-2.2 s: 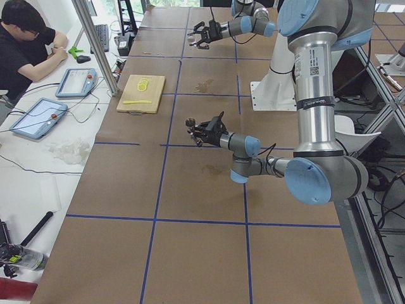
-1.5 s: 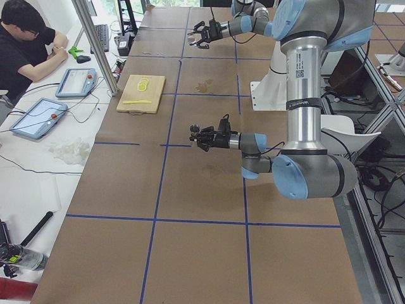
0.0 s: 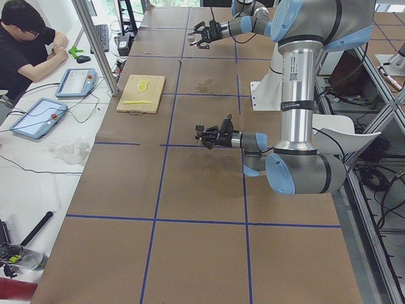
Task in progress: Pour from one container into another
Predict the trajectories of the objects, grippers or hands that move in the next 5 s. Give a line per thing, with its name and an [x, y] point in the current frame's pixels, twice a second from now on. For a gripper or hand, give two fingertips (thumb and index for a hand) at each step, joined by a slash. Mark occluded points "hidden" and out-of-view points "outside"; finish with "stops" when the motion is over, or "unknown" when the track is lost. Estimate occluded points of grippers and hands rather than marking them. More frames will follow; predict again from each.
steel jigger: [199, 135] [200, 138] [200, 141] [200, 141] [200, 142] stops
robot's left gripper: [195, 137]/[196, 135] [196, 141]/[198, 138] [197, 143]/[198, 140] [197, 145]/[198, 142] [197, 145]/[198, 142] stops

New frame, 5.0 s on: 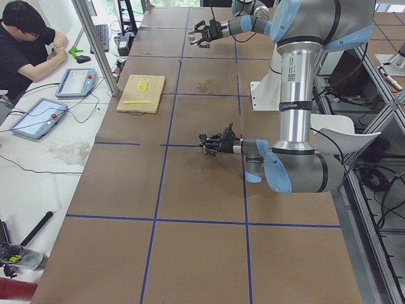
robot's left gripper: [199, 145]/[201, 142] [199, 146]/[201, 141] [199, 146]/[202, 141] [199, 147]/[203, 138] [198, 147]/[204, 133] [197, 138]/[202, 124] [197, 132]/[204, 119] [189, 133]/[202, 126] [171, 149]/[187, 144] [150, 169]/[167, 159] [135, 203]/[150, 190]

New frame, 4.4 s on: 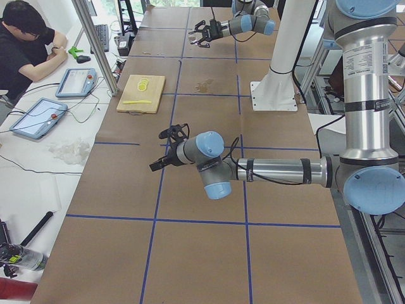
small clear glass: [192, 39] [192, 39] [192, 39] [193, 38] [193, 38] [193, 38] [193, 38] [195, 39] [197, 40] [200, 43] [201, 46]
robot's left gripper: [152, 166]/[169, 157] [136, 197]/[152, 185] [139, 231]/[151, 215] [160, 228]/[169, 209] [174, 219]/[178, 197] [169, 227]/[174, 203] [166, 228]/[172, 204] [166, 228]/[172, 204] [164, 227]/[170, 203] stops
robot's right gripper: [189, 44]/[187, 35] [189, 43]/[187, 34] [189, 43]/[187, 34] [189, 42]/[187, 34] [189, 43]/[187, 34] [189, 43]/[187, 34] [189, 43]/[188, 35] [192, 43]/[190, 36] [193, 44]/[193, 37] [195, 46]/[195, 41] [196, 50]/[196, 45]

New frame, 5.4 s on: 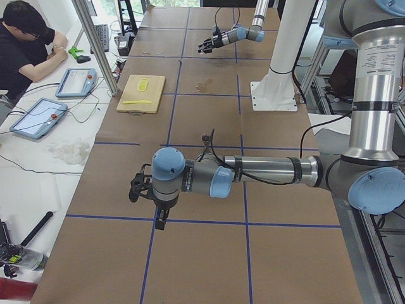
robot's right gripper: [196, 53]/[197, 49] [198, 55]/[198, 52] [199, 57]/[199, 53] [199, 57]/[200, 53] [200, 57]/[200, 52] [201, 57]/[201, 50] [200, 56]/[201, 49] [198, 52]/[199, 45] [193, 48]/[193, 40] [184, 41]/[184, 32] [183, 28]/[181, 18]

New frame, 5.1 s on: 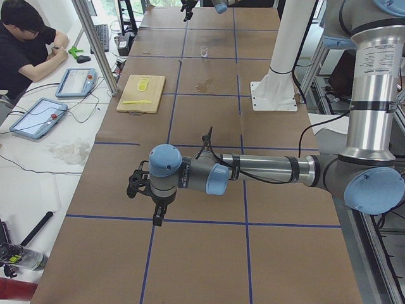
human hand on the left: [55, 49]/[59, 48] [33, 32]/[39, 28] [19, 23]/[25, 17] [20, 28]/[25, 22] [20, 31]/[24, 24] [18, 31]/[22, 22] [16, 30]/[20, 21] [10, 30]/[13, 21] [3, 31]/[4, 24] [10, 32]/[11, 25] [23, 32]/[24, 26]
human hand on the right: [52, 53]/[49, 58] [49, 59]/[49, 63] [47, 63]/[49, 67] stops
robot's left gripper: [160, 221]/[166, 198] [170, 222]/[178, 200] [177, 226]/[186, 204] [176, 225]/[185, 204] [176, 226]/[185, 205] [175, 225]/[185, 204] [175, 224]/[185, 203] [176, 224]/[185, 203] [176, 223]/[185, 202] stops
robot's right gripper: [184, 23]/[181, 14] [188, 10]/[184, 3] [197, 9]/[195, 3] [207, 10]/[207, 5] [205, 9]/[205, 4] [206, 14]/[206, 9] [206, 17]/[206, 12] [207, 14]/[206, 9] stops

